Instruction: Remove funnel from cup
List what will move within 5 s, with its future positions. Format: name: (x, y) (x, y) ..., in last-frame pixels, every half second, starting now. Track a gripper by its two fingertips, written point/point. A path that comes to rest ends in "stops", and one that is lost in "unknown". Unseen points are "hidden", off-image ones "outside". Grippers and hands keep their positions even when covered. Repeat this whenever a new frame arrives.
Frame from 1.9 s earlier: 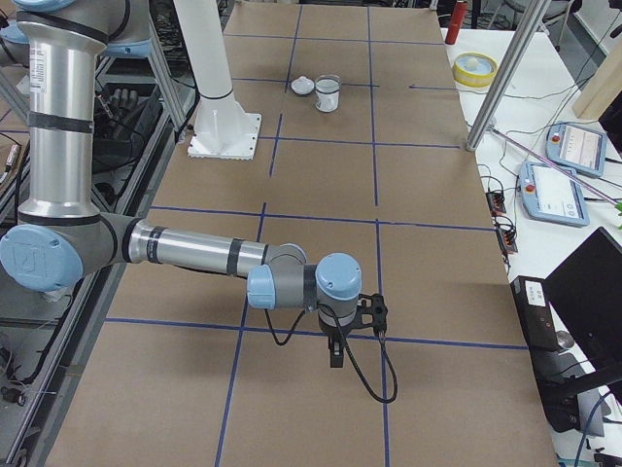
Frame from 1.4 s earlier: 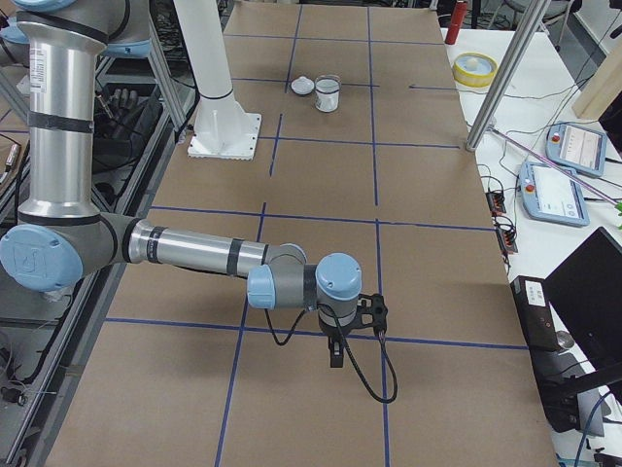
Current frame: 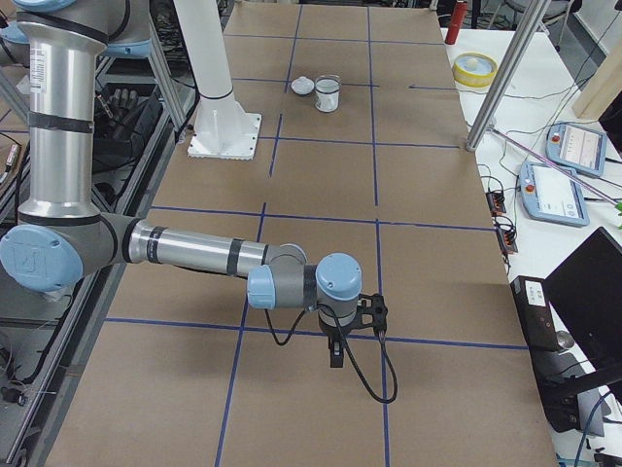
clear glass funnel: (328, 85) (328, 84) (328, 84) (329, 82) (329, 79) (330, 76) (339, 69) (365, 67) (392, 82) (406, 98) (409, 101)
robot's left gripper: outside/(365, 3) (366, 27)/(363, 33) (348, 64)/(348, 71) (335, 85)/(336, 94) (332, 91)/(333, 97) (331, 91)/(331, 92) (342, 68)/(342, 69) (373, 67)/(374, 67) (407, 79)/(408, 79) (416, 93)/(416, 93) (413, 97)/(416, 96)

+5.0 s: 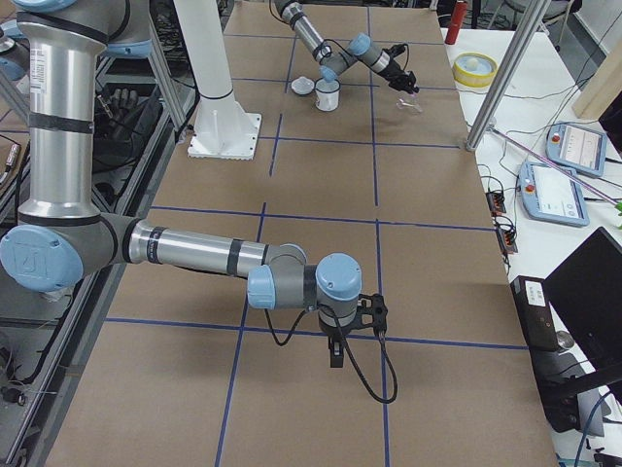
white lid with knob: (302, 86) (302, 86) (302, 86) (302, 86) (302, 86) (302, 86) (302, 86) (303, 79) (305, 70) (307, 61) (312, 67)
robot's left gripper: (412, 97)/(416, 96) (399, 83)/(410, 82) (367, 47)/(371, 53) (333, 37)/(333, 46) (310, 62)/(309, 71) (305, 74)/(303, 83) (304, 78)/(302, 88) (303, 83)/(302, 89) (303, 81)/(303, 85) (307, 63)/(306, 66) (311, 58)/(312, 62)

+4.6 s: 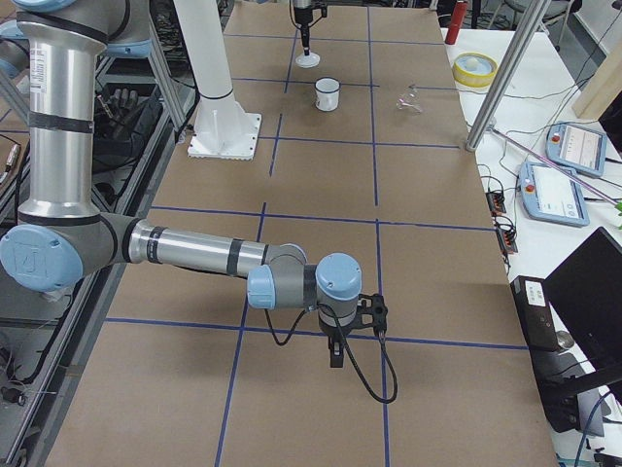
white lid with knob: (307, 59) (314, 69) (321, 78) (322, 80) (323, 81) (326, 81) (329, 79) stops
robot's left gripper: (307, 59)/(307, 62) (313, 61)/(314, 65) (320, 75)/(320, 80) (322, 79)/(322, 83) (322, 79)/(323, 84) (323, 80)/(323, 84) (328, 76)/(328, 81) stops

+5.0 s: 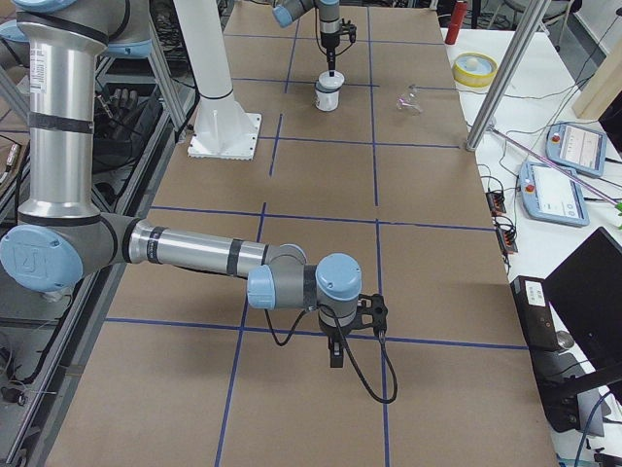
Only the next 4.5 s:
robot's left gripper: (331, 76)/(331, 81) (329, 77)/(329, 82) (327, 78)/(327, 83) (327, 79)/(327, 84) (327, 78)/(327, 84) (328, 70)/(328, 81) (347, 39)/(342, 50) outside/(348, 9) outside outside

